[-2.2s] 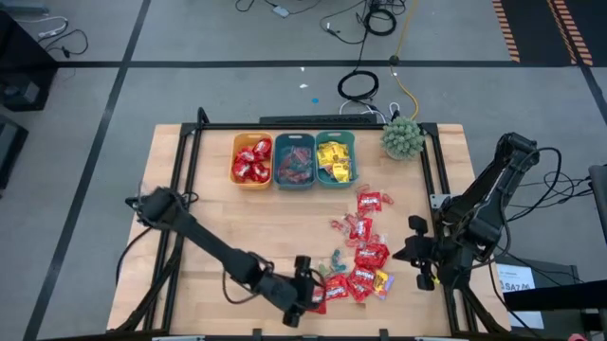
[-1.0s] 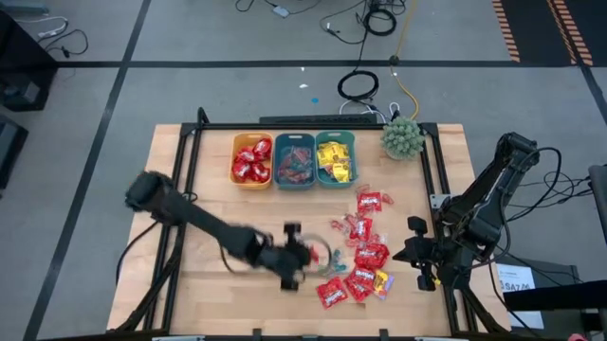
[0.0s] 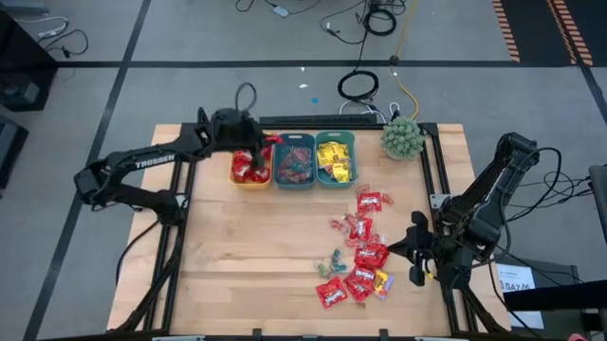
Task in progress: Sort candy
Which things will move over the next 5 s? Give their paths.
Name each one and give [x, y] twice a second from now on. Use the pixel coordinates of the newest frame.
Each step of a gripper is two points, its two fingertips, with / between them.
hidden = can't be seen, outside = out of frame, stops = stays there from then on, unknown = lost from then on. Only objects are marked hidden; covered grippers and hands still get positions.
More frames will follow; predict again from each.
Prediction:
green wrapped hard candy: [323, 270] [323, 270] [323, 270] [323, 270] [323, 270] [323, 270] [324, 271] [325, 270] [322, 234] [312, 194] [302, 154]
robot's left gripper: [275, 139]/[276, 142] [261, 135]/[264, 140] [256, 135]/[262, 144] [271, 148]/[275, 158] [295, 176]/[297, 189] [317, 233]/[316, 248] [328, 267]/[327, 279] [322, 280]/[322, 285] [327, 226]/[327, 227] [309, 142]/[309, 143] [296, 124]/[301, 133]
robot's right gripper: [387, 249]/[387, 249] [386, 243]/[386, 243] [383, 236]/[383, 236] [383, 237]/[383, 237] [389, 254]/[389, 254] [391, 266]/[391, 266] [392, 281]/[392, 281] [393, 286]/[393, 286] [391, 281]/[391, 281] [387, 276]/[387, 276] [379, 266]/[379, 266]

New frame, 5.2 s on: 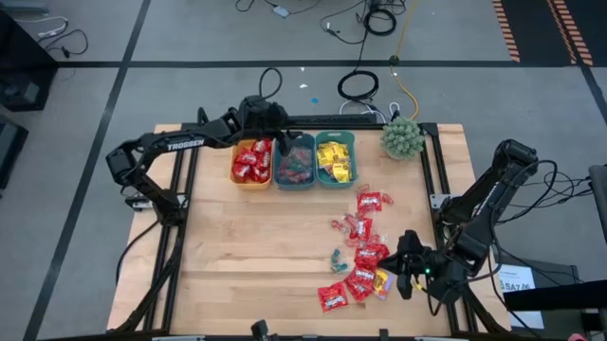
green wrapped hard candy: [298, 138] [297, 165] hidden hidden [297, 165] [297, 165] [297, 165] [297, 165] [297, 165] hidden [297, 165]
red wrapped hard candy: [339, 225] [339, 225] [339, 225] [339, 226] [340, 230] [330, 213] [300, 142] [299, 148] [298, 153] hidden [298, 156]
robot's left gripper: [296, 123]/[302, 134] [304, 135]/[307, 147] [328, 188]/[326, 203] [339, 226]/[337, 239] [341, 232]/[340, 239] [330, 213]/[330, 213] [300, 141]/[300, 141] [296, 137]/[300, 145] [295, 133]/[300, 143] [315, 156]/[316, 169] [329, 205]/[328, 218]
robot's right gripper: [377, 263]/[377, 263] [377, 263]/[377, 263] [377, 264]/[377, 264] [379, 276]/[379, 276] [380, 281]/[380, 281] [379, 279]/[379, 279] [374, 264]/[374, 264] [371, 259]/[371, 259] [371, 258]/[371, 258] [372, 261]/[372, 261] [376, 273]/[376, 273]

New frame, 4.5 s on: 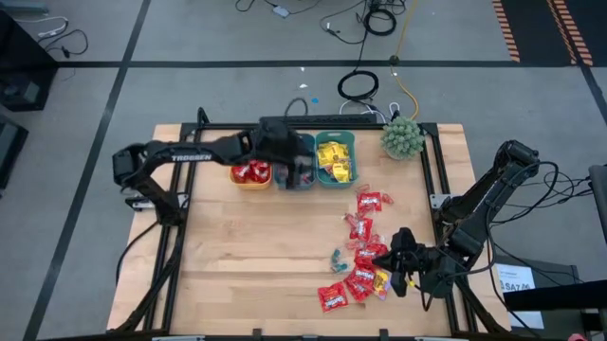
blue wrapped hard candy: [336, 257] [336, 257] [336, 257] [337, 256] [323, 218] [307, 170] [294, 142] [287, 143] hidden [286, 152] [286, 152]
robot's left gripper: [315, 156]/[316, 169] [329, 205]/[328, 218] [342, 238]/[341, 251] [341, 248]/[341, 258] [348, 239]/[348, 240] [320, 151]/[320, 151] [291, 137]/[291, 138] [283, 129]/[288, 137] [288, 135]/[293, 144] [313, 172]/[314, 185] [327, 216]/[329, 230]
robot's right gripper: [372, 261]/[372, 261] [376, 273]/[376, 273] [388, 289]/[388, 289] [397, 297]/[397, 297] [396, 296]/[396, 296] [388, 276]/[388, 276] [383, 263]/[383, 263] stops

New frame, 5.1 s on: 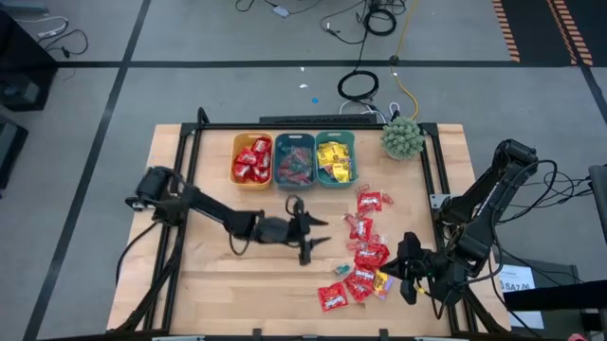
teal wrapped hard candy: [342, 270] [342, 270] [343, 271] [342, 238] [299, 161] [292, 145] [291, 145] [291, 144] [290, 144] [291, 147] [293, 150]
robot's left gripper: [329, 224]/[331, 238] [349, 254]/[352, 268] [342, 266]/[343, 278] [346, 239]/[346, 240] [305, 161]/[305, 162] [290, 141]/[296, 148] [291, 137]/[297, 147] [291, 137]/[297, 147] [291, 137]/[297, 147] [292, 136]/[299, 146] [310, 165]/[312, 178]

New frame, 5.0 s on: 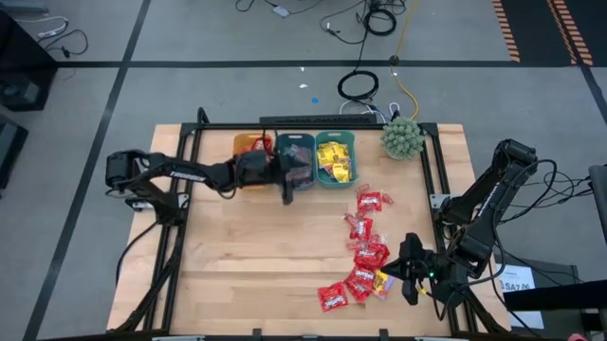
red wrapped hard candy: [356, 245] [356, 245] [356, 247] [356, 248] [353, 243] [334, 210] [316, 177] [301, 151] stops
robot's left gripper: [310, 165]/[312, 178] [320, 199]/[321, 214] [347, 232]/[347, 246] [357, 244]/[357, 257] [357, 247]/[357, 249] [347, 179]/[347, 180] [303, 146]/[304, 147] [294, 144]/[299, 150] [297, 132]/[303, 142] [305, 143]/[309, 154] [313, 164]/[313, 175]
robot's right gripper: [381, 269]/[381, 269] [381, 269]/[381, 269] [381, 271]/[381, 271] [383, 276]/[383, 276] [383, 276]/[383, 276] [382, 275]/[382, 275] [380, 261]/[380, 261] [377, 254]/[377, 254] stops

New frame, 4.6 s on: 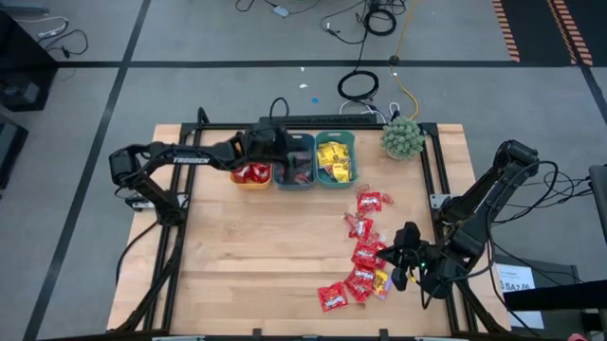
red wrapped hard candy: [351, 220] [351, 220] [351, 220] [350, 220] [350, 220] [343, 212] [316, 167] [296, 157] [294, 161] stops
robot's left gripper: [308, 149]/[311, 160] [312, 164]/[313, 175] [279, 167]/[281, 178] [272, 185]/[273, 197] [271, 192]/[271, 204] [271, 192]/[271, 204] [271, 190]/[271, 203] [270, 188]/[271, 200] [270, 180]/[271, 192] [270, 179]/[272, 191] [265, 164]/[267, 175]
robot's right gripper: [376, 253]/[376, 253] [376, 251]/[376, 251] [371, 239]/[371, 238] [352, 216]/[361, 208] [347, 228]/[353, 220] [351, 217]/[351, 217] [324, 168]/[324, 168] [300, 157]/[303, 153] [302, 158]/[310, 148] [342, 169]/[351, 160] [372, 205]/[379, 200]

